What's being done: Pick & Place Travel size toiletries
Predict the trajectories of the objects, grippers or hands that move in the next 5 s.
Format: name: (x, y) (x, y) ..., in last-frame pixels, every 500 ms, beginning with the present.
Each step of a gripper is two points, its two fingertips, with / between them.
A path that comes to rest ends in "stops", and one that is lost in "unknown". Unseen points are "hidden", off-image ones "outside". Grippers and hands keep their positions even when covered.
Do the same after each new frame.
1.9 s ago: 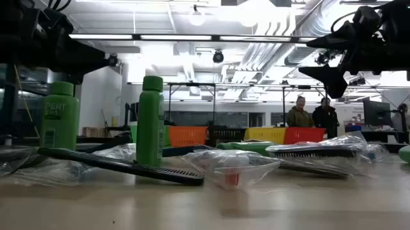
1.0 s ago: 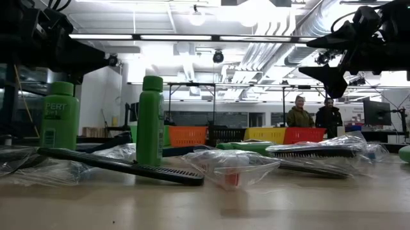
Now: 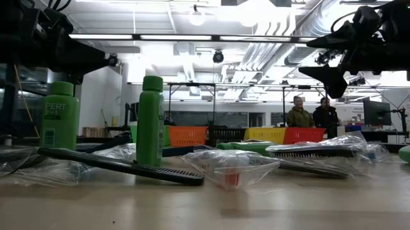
robot's right gripper: (306, 48)/(299, 71) (325, 51)/(312, 79) (310, 42)/(301, 68) (309, 21)/(298, 42) (306, 44)/(306, 61) (323, 74)/(336, 89) (330, 104)/(355, 115) (338, 121)/(367, 135) (335, 135)/(366, 152) (322, 139)/(352, 157) (332, 146)/(346, 155)

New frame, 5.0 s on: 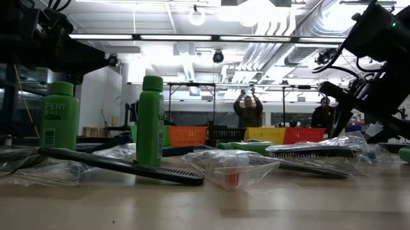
small white toiletry packet: hidden hidden hidden (301, 86) (294, 96) (290, 105) (292, 113) hidden hidden hidden hidden
robot's right gripper: (332, 146)/(346, 155) (335, 148)/(336, 148) (318, 118)/(319, 118) (299, 87)/(299, 87) (296, 92)/(296, 92) (287, 115)/(287, 115) (295, 129)/(297, 127) (293, 124)/(298, 123) (280, 81)/(284, 83) (291, 87)/(288, 86) (297, 140)/(291, 132)

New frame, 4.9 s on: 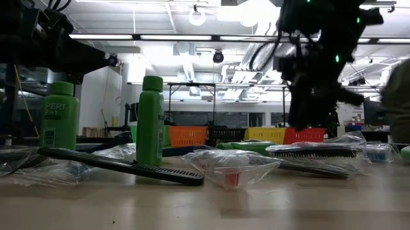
small white toothpaste box: hidden hidden hidden hidden hidden hidden hidden hidden (264, 94) (285, 99) (290, 113)
robot's right gripper: (297, 133)/(291, 127) (299, 150)/(292, 142) (301, 146)/(293, 137) (295, 146)/(285, 135) (290, 156)/(277, 138) (279, 156)/(269, 140) (276, 156)/(271, 150) (266, 139)/(266, 139) (269, 98)/(269, 98) (288, 107)/(288, 107) (294, 119)/(294, 119)

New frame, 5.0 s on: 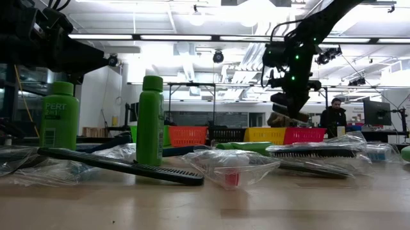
robot's right gripper: (294, 119)/(294, 119) (302, 124)/(303, 124) (299, 126)/(303, 124) (294, 121)/(299, 119) (299, 102)/(302, 103) (331, 88)/(337, 91) (341, 112)/(354, 118) (341, 114)/(369, 129) (333, 130)/(368, 157) (313, 140)/(348, 165) (317, 154)/(338, 169)

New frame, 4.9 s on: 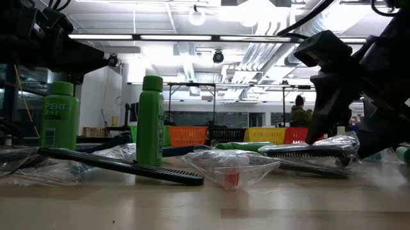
black hairbrush in plastic wrap: (308, 150) (307, 143) (286, 100) (268, 90) (261, 97) (260, 110) hidden hidden hidden hidden hidden
robot's left gripper: (107, 64)/(102, 57) (107, 64)/(102, 57) (107, 64)/(102, 57) (107, 64)/(102, 57) (107, 64)/(102, 57) (107, 64)/(102, 57) (107, 64)/(102, 57) (107, 64)/(102, 57) (107, 61)/(102, 53) (109, 54)/(103, 43) (121, 45)/(115, 35)
robot's right gripper: (312, 151)/(338, 169) (326, 154)/(330, 157) (297, 86)/(299, 88) (270, 81)/(272, 82) (270, 91)/(271, 91) (264, 113)/(265, 113) (259, 114)/(264, 113) (261, 90)/(268, 90) (268, 63)/(272, 67) (276, 55)/(279, 60) (286, 49)/(289, 54)

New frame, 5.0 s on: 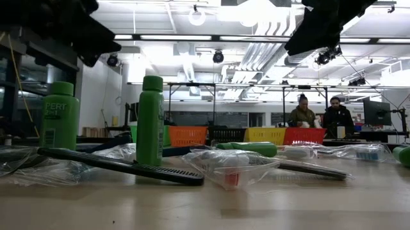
black comb: (122, 166) (122, 166) (122, 166) (122, 166) (122, 166) (122, 166) (122, 166) (122, 166) (122, 166) (123, 166) (111, 160)
robot's left gripper: (121, 45)/(115, 35) (113, 19)/(103, 10) (97, 15)/(77, 13) (76, 66)/(49, 73) (27, 104)/outside (69, 132)/(32, 154) (68, 141)/(31, 165) (75, 137)/(42, 161) (83, 149)/(53, 174) (88, 147)/(59, 172) (81, 153)/(61, 170)

